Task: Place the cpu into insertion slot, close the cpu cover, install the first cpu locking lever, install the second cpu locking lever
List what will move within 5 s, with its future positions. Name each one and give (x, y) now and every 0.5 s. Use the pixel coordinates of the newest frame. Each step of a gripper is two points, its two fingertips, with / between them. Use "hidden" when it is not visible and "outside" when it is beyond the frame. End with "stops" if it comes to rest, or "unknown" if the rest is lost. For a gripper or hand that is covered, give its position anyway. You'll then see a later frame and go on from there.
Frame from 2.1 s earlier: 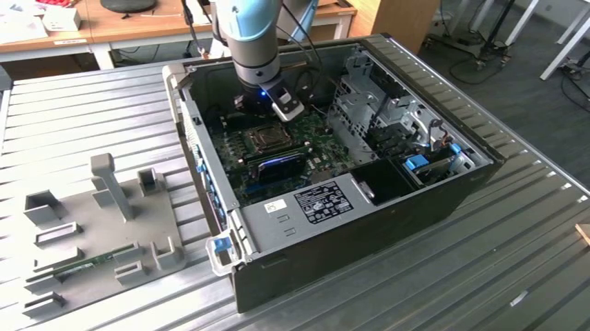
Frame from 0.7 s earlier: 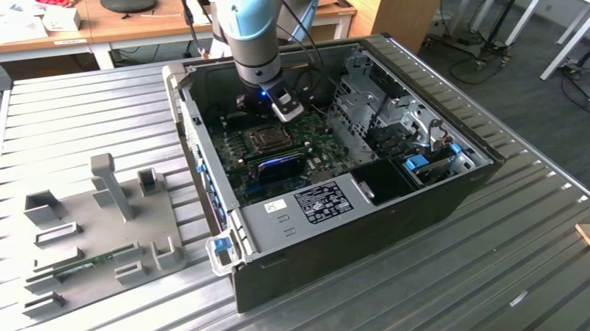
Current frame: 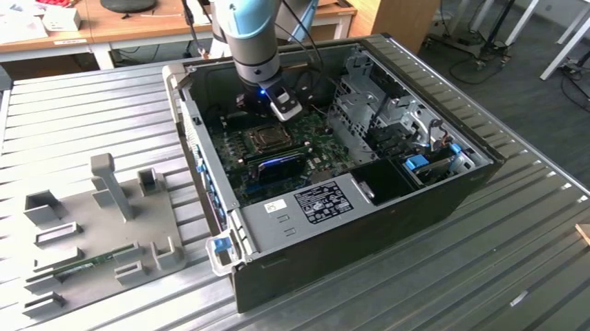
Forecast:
gripper: (272, 118)/(272, 118) (272, 117)/(272, 118) (273, 115)/(272, 115) (273, 114)/(272, 114) (273, 112)/(272, 112) (273, 109)/(273, 109) (272, 109)/(272, 109) (269, 109)/(269, 109) (265, 110)/(265, 110) stops

